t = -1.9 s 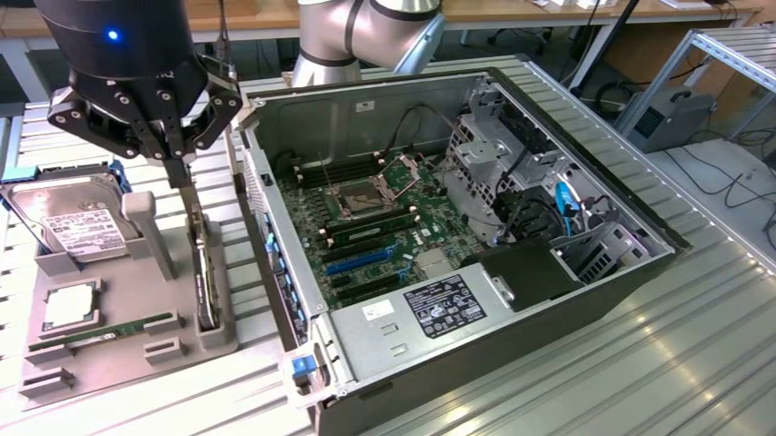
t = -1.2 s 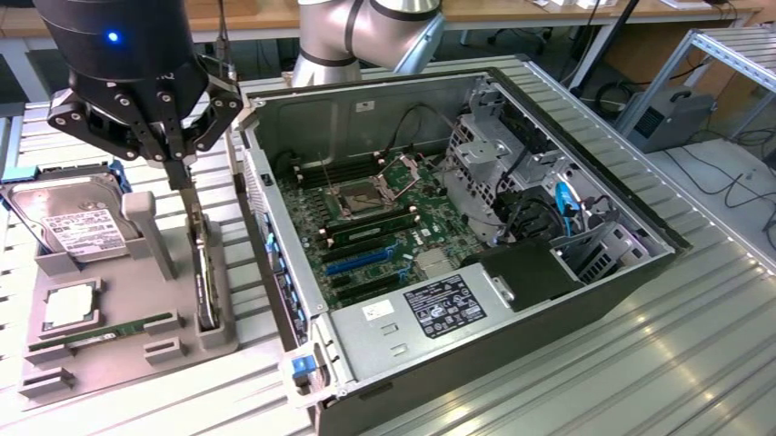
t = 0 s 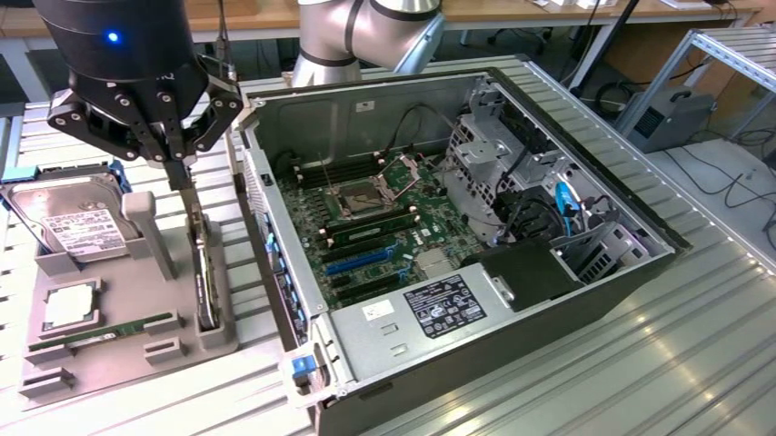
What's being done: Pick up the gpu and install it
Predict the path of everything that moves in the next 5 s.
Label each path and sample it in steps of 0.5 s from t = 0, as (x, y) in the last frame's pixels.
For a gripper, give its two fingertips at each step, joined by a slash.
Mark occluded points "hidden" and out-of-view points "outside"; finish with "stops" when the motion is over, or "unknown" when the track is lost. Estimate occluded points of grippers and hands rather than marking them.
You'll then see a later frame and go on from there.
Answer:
gripper: (183, 183)/(182, 183) (191, 182)/(175, 184) (202, 180)/(163, 186) (202, 180)/(163, 186) (203, 181)/(163, 187) (203, 182)/(164, 188) stops

